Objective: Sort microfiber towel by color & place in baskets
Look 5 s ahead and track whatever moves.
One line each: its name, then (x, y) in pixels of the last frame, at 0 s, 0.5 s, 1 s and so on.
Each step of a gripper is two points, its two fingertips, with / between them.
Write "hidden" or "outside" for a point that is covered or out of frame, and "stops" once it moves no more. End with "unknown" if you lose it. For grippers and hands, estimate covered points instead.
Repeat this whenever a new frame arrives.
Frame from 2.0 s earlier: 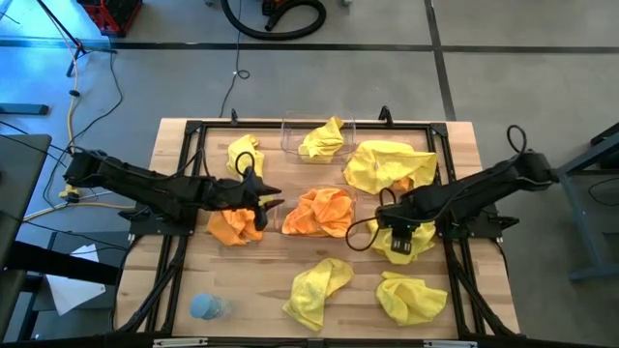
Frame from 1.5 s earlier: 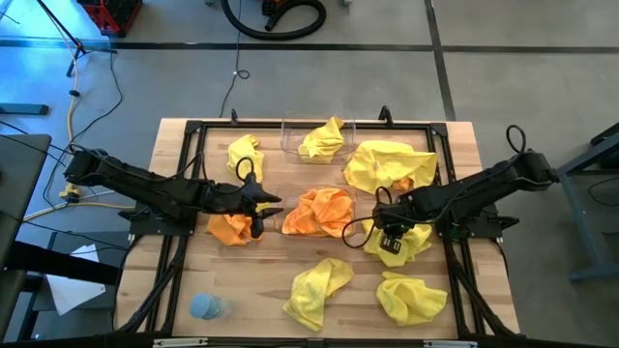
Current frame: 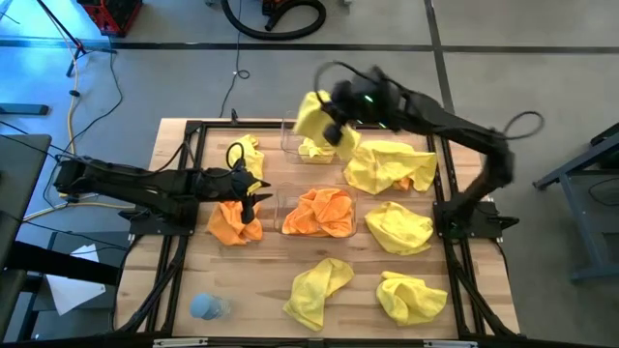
yellow microfiber towel: (322, 124) (299, 124) (305, 136) stops
robot's right gripper: (319, 105)/(319, 105) (301, 100)/(301, 100) (295, 133)/(295, 133) (293, 137)/(297, 132) (304, 134)/(309, 128) (301, 147)/(305, 143) (304, 133)/(309, 128) (336, 139)/(341, 134) (388, 143)/(396, 140) (409, 153)/(417, 151) (418, 156)/(426, 155)

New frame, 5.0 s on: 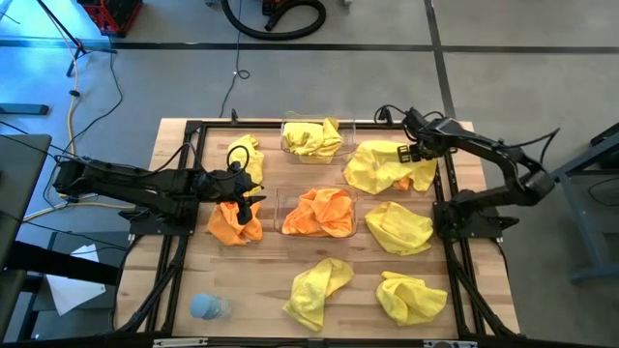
large yellow microfiber towel: (389, 165) (389, 165) (389, 165) (386, 156) (363, 125) (322, 104) (322, 120) (317, 123) (330, 127) (339, 133) (339, 137)
robot's right gripper: (418, 156)/(426, 155) (415, 169)/(422, 168) (420, 164)/(421, 164) (408, 133)/(408, 133) (371, 89)/(371, 89) (323, 71)/(323, 71) (354, 78)/(354, 78) (316, 90)/(316, 90) (372, 98)/(372, 98) (329, 116)/(329, 116) (332, 138)/(332, 138)

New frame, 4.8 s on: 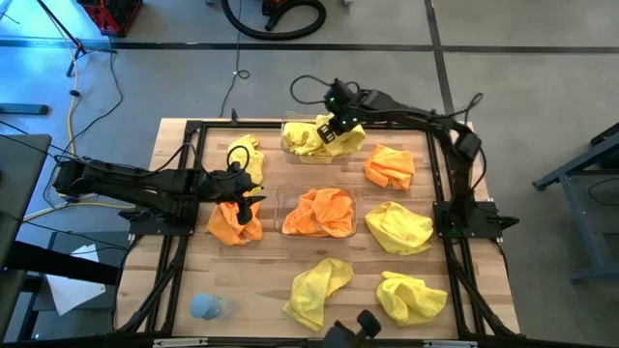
robot's left gripper: (264, 189)/(266, 196) (264, 189)/(266, 196) (264, 189)/(266, 196) (264, 189)/(266, 196) (264, 189)/(266, 196) (264, 189)/(266, 196) (264, 187)/(266, 194) (268, 186)/(271, 194) (259, 180)/(265, 190) (229, 206)/(239, 211) (236, 214)/(244, 218)
robot's right gripper: (332, 130)/(332, 130) (331, 140)/(331, 140) (327, 134)/(332, 130) (343, 133)/(348, 128) (339, 144)/(342, 138) (339, 132)/(342, 126) (373, 153)/(376, 149) (369, 187)/(371, 183) (371, 193)/(372, 189) stops

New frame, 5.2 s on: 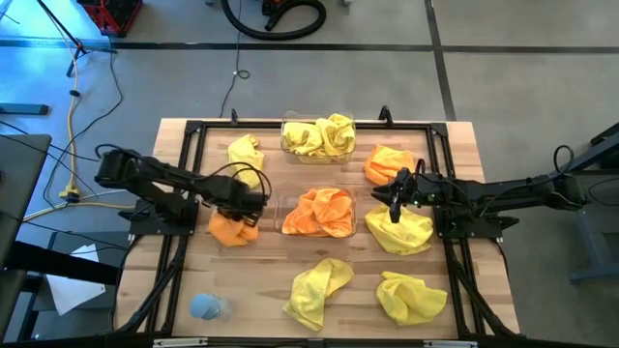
orange microfiber towel: (233, 223) (253, 205) (277, 202) (291, 213) stops
robot's left gripper: (236, 213)/(237, 214) (246, 193)/(246, 193) (284, 195)/(284, 195) (302, 208)/(302, 208) (297, 213)/(297, 213) (298, 212)/(300, 216) (300, 205)/(303, 214) (286, 207)/(288, 216) (292, 209)/(295, 218) (297, 200)/(300, 210) (294, 193)/(295, 204)

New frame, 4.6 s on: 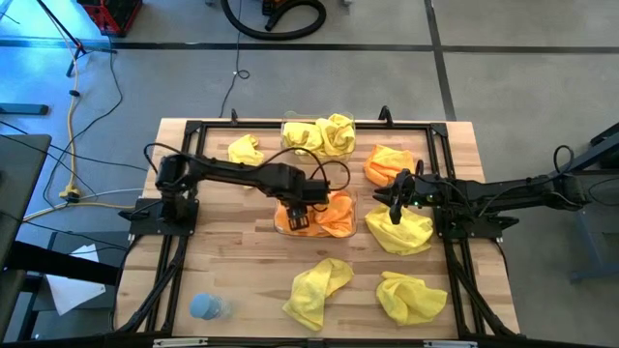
yellow microfiber towel: (399, 228) (399, 228) (399, 228) (398, 229) (395, 223) (383, 190) (371, 157) (349, 150) (326, 142) (312, 138) (312, 137)
robot's left gripper: (298, 197)/(300, 207) (289, 195)/(291, 206) (271, 196)/(271, 206) (265, 190)/(265, 200) (265, 191)/(265, 202) (265, 187)/(265, 198) stops
robot's right gripper: (373, 196)/(374, 192) (372, 196)/(374, 191) (369, 201)/(372, 191) (398, 230)/(406, 221) (400, 240)/(407, 233) (402, 224)/(403, 223) (387, 170)/(388, 169) (337, 124)/(337, 124) (327, 137)/(327, 137) (326, 150)/(329, 145) (322, 130)/(327, 122)

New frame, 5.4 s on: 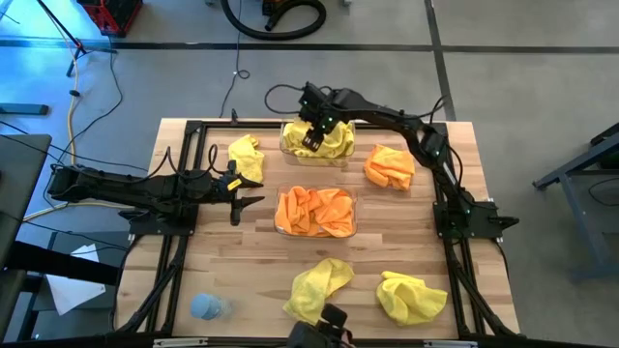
small yellow microfiber towel: (246, 160) (246, 160) (246, 160) (246, 160) (246, 160) (246, 160) (246, 160) (246, 163) (261, 153) (283, 140) (300, 133)
robot's left gripper: (264, 186)/(265, 197) (264, 187)/(265, 197) (263, 187)/(264, 197) (263, 187)/(264, 197) (263, 184)/(264, 194) (255, 152)/(262, 158) (252, 149)/(260, 151) (246, 166)/(254, 167) (260, 157)/(260, 157) (294, 120)/(294, 120) (308, 122)/(308, 122)
robot's right gripper: (311, 139)/(316, 131) (320, 149)/(325, 142) (320, 132)/(325, 125) (359, 136)/(368, 130) (391, 168)/(400, 164) (383, 184)/(391, 179) stops

